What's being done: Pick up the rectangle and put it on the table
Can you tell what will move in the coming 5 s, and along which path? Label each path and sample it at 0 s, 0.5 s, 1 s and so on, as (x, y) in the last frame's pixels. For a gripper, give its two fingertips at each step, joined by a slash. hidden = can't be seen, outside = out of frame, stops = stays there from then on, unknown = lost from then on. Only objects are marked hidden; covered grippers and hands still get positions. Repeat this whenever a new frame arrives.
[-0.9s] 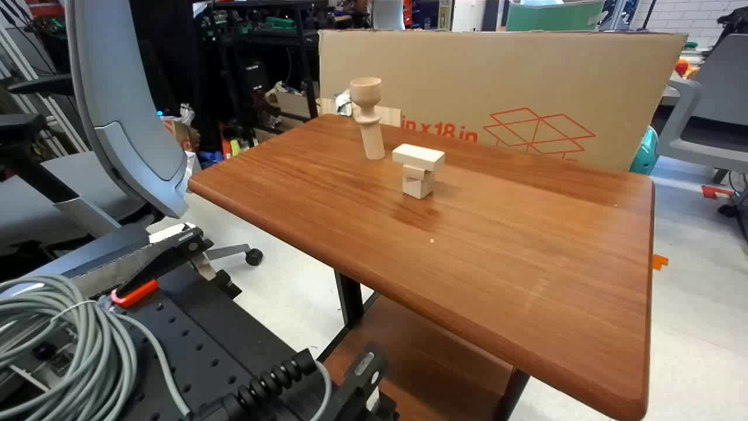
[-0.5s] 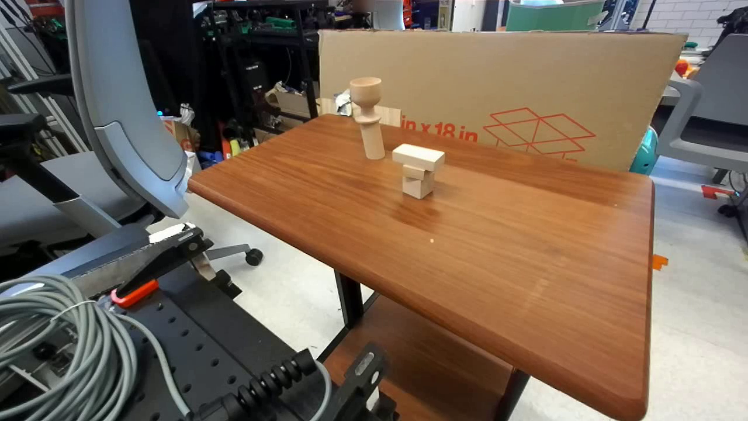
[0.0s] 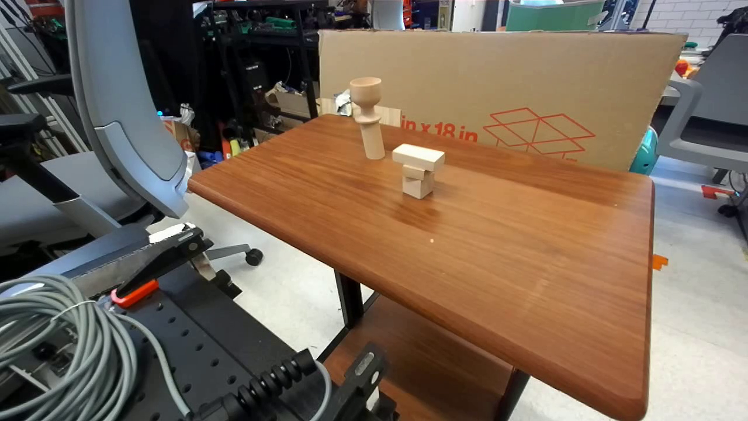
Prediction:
rectangular wooden block: (418, 157) (418, 157) (418, 157) (418, 157) (418, 157) (418, 157) (418, 157) (418, 157) (418, 157) (444, 130) (498, 111)
gripper: outside outside outside (450, 64)/(378, 61) (452, 128)/(387, 121) (454, 147)/(392, 140) (454, 150)/(392, 144) (452, 150)/(393, 144) (442, 156)/(400, 152) (454, 138)/(410, 135) (533, 99)/(479, 98)

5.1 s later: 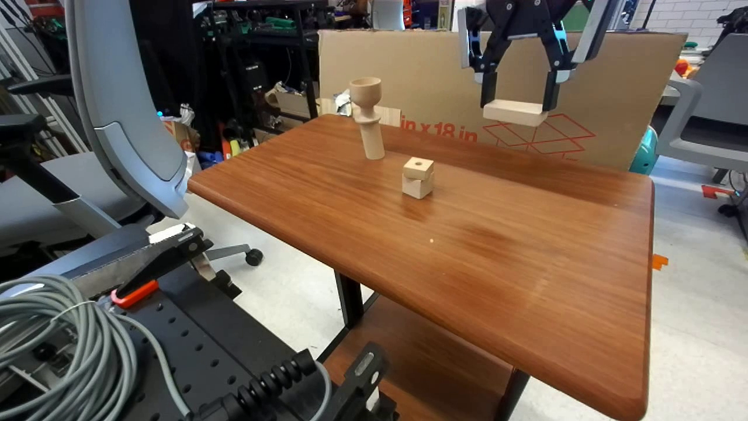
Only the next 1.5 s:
rectangular wooden block: (515, 112) (530, 157) (531, 173) (532, 180)
gripper: (546, 109)/(490, 108) (560, 157)/(506, 152) (558, 173)/(508, 168) (559, 178)/(507, 173)

